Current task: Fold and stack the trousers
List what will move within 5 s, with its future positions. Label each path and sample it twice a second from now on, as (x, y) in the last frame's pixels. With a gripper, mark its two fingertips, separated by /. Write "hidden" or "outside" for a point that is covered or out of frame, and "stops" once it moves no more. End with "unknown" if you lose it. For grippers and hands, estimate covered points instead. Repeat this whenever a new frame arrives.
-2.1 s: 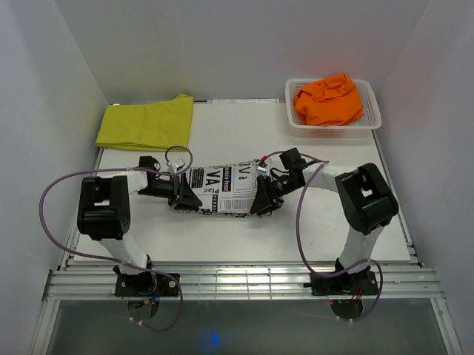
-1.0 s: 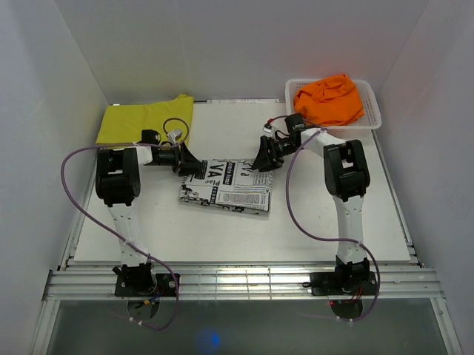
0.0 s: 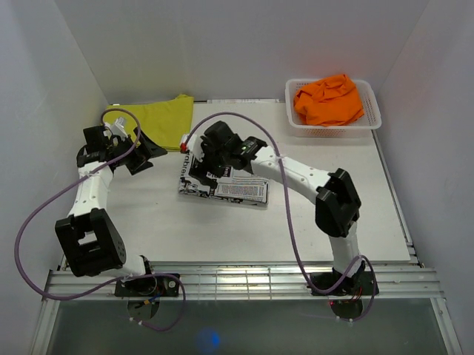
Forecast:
robot's left gripper: (153, 163)/(166, 151) (146, 179)/(158, 164) (152, 187)/(163, 170) (167, 195)/(176, 178) (176, 197)/(188, 181) (188, 196)/(195, 182) (194, 192)/(197, 184) (194, 195)/(195, 192) (193, 196)/(194, 193) stops
robot's right gripper: (202, 182)/(209, 161) (196, 199)/(199, 182) (200, 191)/(200, 188) (199, 195)/(200, 193) (200, 195)/(201, 192) (199, 189)/(200, 187) (200, 189)/(201, 186) (241, 174)/(257, 161) (265, 203)/(281, 210) (259, 194)/(267, 200) (252, 200)/(263, 208)

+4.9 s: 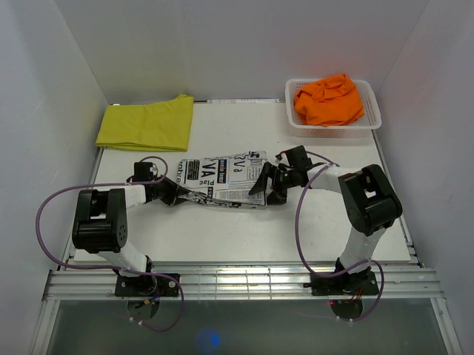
newspaper-print trousers: (223, 181) (222, 180) (210, 162) (191, 138) (165, 106) (151, 117) (146, 123) (144, 125) (143, 125) (143, 125) (152, 127)
robot's left gripper: (190, 196)/(191, 193) (190, 196)/(191, 193) (179, 172)/(181, 170) (164, 148)/(167, 147) (127, 108)/(130, 108) (113, 121)/(116, 120) (114, 126)/(116, 125) (102, 134)/(118, 126) (86, 130)/(107, 124) (106, 118)/(119, 115) (117, 135)/(135, 128)
robot's right gripper: (249, 193)/(262, 203) (257, 203)/(259, 204) (245, 174)/(246, 174) (228, 151)/(229, 151) (199, 123)/(200, 122) (180, 134)/(181, 133) (175, 143)/(188, 134) (196, 126)/(213, 117) (228, 114)/(244, 107) (241, 133)/(257, 126) (250, 131)/(266, 125)

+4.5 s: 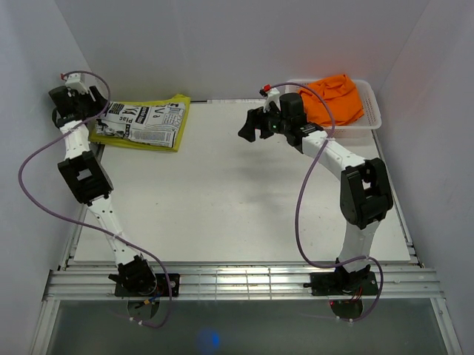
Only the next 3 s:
newspaper-print trousers: (142, 125) (152, 127) (161, 129) stops
folded yellow trousers: (141, 124) (150, 126) (159, 128) stops
robot's left gripper: (97, 105)/(110, 102) (112, 131)/(128, 126) (119, 126)/(137, 119) (122, 133)/(133, 131) (129, 139)/(140, 135) (122, 126)/(141, 120) (166, 130)/(185, 136)
robot's right gripper: (239, 133)/(255, 126) (249, 130)/(265, 125) (264, 128)/(281, 123) (278, 125)/(296, 118) (285, 131)/(304, 125) (294, 131)/(313, 125) (308, 164)/(328, 155)

